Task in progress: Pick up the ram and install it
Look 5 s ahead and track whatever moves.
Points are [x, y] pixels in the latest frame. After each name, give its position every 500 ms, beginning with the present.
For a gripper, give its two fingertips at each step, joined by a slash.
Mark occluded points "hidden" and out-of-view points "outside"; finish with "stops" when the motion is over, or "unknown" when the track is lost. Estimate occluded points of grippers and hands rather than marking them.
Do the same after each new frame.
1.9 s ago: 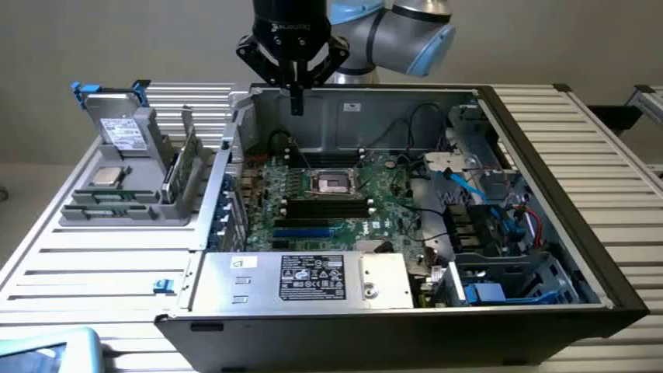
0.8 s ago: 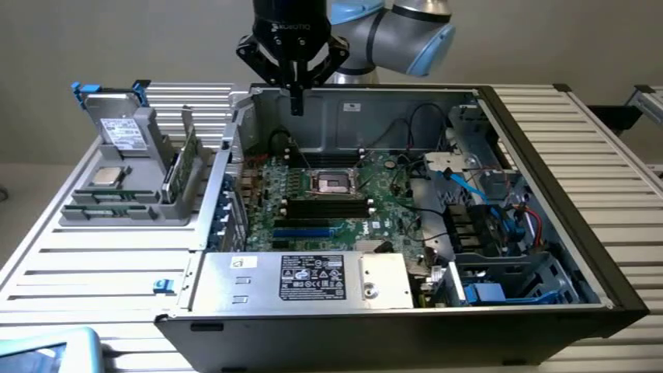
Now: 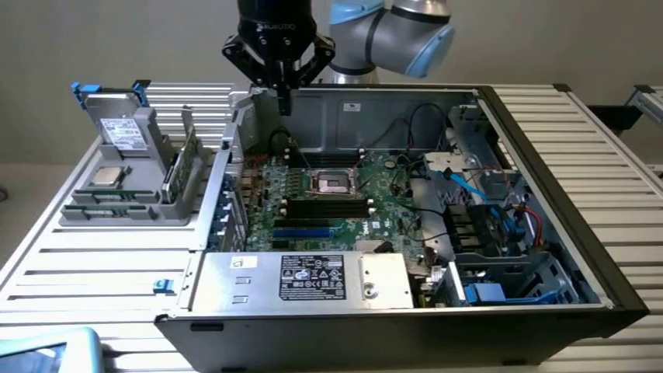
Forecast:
black two-finger gripper: [282, 115]/[288, 115] [265, 115]/[271, 115] [247, 115]/[253, 115] [229, 115]/[236, 115] [212, 115]/[218, 115] [194, 116]/[201, 116] [177, 116]/[183, 116] [160, 116]/[166, 116] [142, 117]/[148, 117] [125, 117]/[131, 117] [108, 118]/[114, 118]

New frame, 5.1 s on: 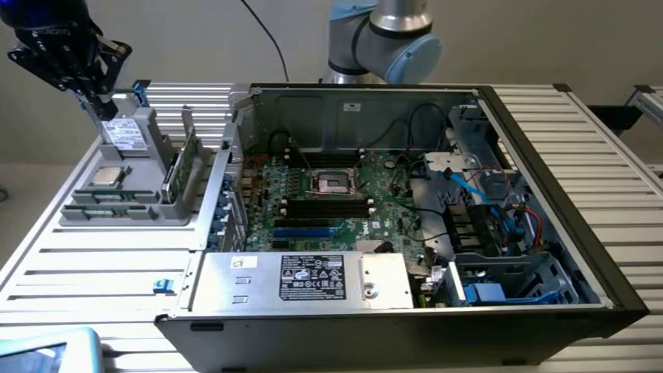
black two-finger gripper: [105, 118]/[111, 118] [93, 118]/[99, 118] [80, 119]/[87, 119] [68, 119]/[75, 119] [56, 119]/[62, 119] stops

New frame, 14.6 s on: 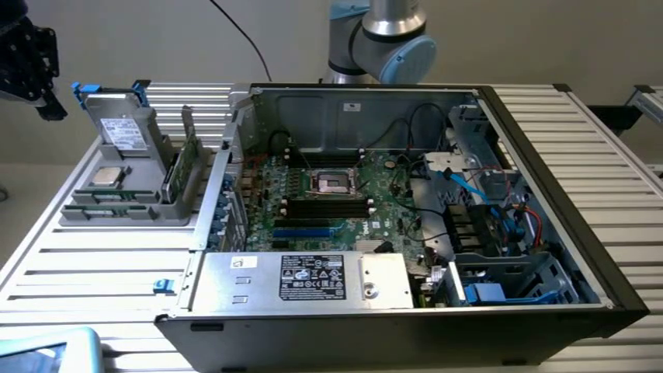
black two-finger gripper: [54, 119]/[58, 116] [53, 121]/[59, 115] [51, 122]/[60, 113] [50, 124]/[62, 112] [49, 125]/[63, 110] [52, 130]/[66, 114] [56, 135]/[71, 119] [60, 140]/[75, 124] [64, 145]/[79, 128] [67, 150]/[82, 133] [71, 155]/[85, 138]

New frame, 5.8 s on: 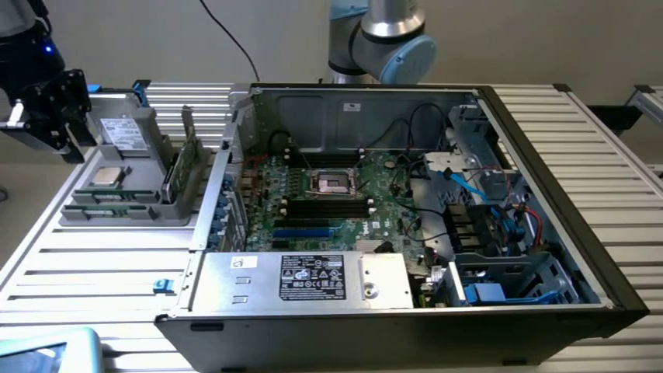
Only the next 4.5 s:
black two-finger gripper: [76, 163]/[90, 145] [79, 168]/[93, 151] [84, 173]/[97, 156] [89, 177]/[103, 161] [91, 181]/[104, 165] [93, 186]/[105, 169] [96, 192]/[107, 175] [98, 198]/[110, 180] [101, 202]/[113, 185] [104, 205]/[115, 189]

